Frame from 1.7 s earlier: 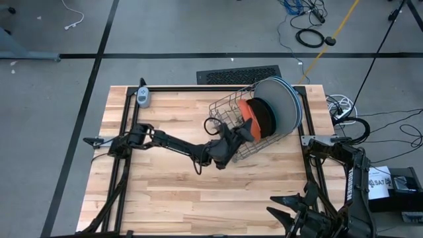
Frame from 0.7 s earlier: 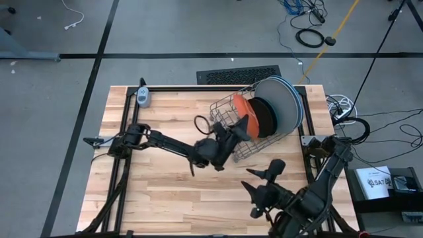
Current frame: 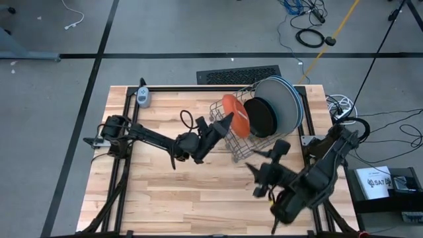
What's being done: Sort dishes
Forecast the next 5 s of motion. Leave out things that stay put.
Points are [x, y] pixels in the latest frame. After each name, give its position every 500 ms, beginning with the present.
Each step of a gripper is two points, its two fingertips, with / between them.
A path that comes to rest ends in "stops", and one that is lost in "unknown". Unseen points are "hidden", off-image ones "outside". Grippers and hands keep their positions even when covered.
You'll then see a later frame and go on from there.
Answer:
orange plate: [236, 116] [238, 111] [241, 110] [241, 109] [242, 104] [238, 100] [225, 97] [228, 103] [231, 105] [230, 108] [224, 113]
robot's left gripper: [233, 113]/[233, 113] [233, 108]/[233, 108] [236, 106]/[236, 106] [236, 105]/[236, 105] [237, 101]/[237, 101] [235, 102]/[235, 102] [216, 94]/[216, 94] [216, 92]/[216, 92] [217, 97]/[217, 97] [217, 100]/[217, 99] [220, 103]/[218, 103]
robot's right gripper: [245, 164]/[251, 152] [250, 145]/[257, 135] [243, 141]/[252, 126] [243, 138]/[252, 124] [244, 135]/[252, 120] [238, 141]/[245, 125] [225, 132]/[235, 118] [226, 130]/[236, 118] [226, 124]/[236, 114] [233, 116]/[237, 113] [234, 116]/[235, 115]

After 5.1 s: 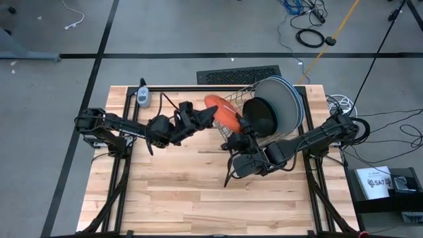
orange plate: [223, 114] [222, 114] [233, 106] [244, 114] [249, 120] [249, 122] [249, 124] stops
robot's left gripper: [221, 106]/[218, 105] [218, 126]/[212, 127] [199, 143]/[190, 146] [188, 146]/[177, 152] [192, 145]/[182, 151] stops
robot's right gripper: [233, 117]/[234, 117] [234, 116]/[235, 115] [244, 107]/[245, 106] [258, 115]/[259, 114] [257, 119]/[258, 119] [256, 120]/[257, 120] [255, 122]/[257, 121] [254, 123]/[262, 118] [254, 120]/[262, 114] [249, 118]/[256, 110] [246, 120]/[254, 111]

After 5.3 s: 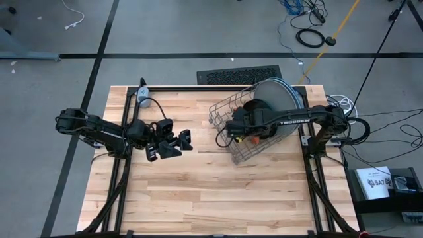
robot's left gripper: [192, 149]/[182, 154] [192, 149]/[182, 155] [191, 151]/[181, 156] [191, 151]/[181, 156] [191, 151]/[181, 156] [192, 142]/[189, 147] [167, 128]/[167, 128] [166, 126]/[166, 126] [173, 138]/[173, 138] [173, 145]/[173, 145] [164, 143]/[164, 143]
robot's right gripper: [243, 123]/[251, 115] [236, 122]/[242, 112] [229, 122]/[234, 109] [223, 117]/[226, 103] [216, 106]/[221, 93] [219, 142]/[223, 131] [254, 155]/[254, 155] [277, 161]/[277, 161] [281, 161]/[281, 161] [280, 165]/[280, 165] [279, 165]/[279, 165]

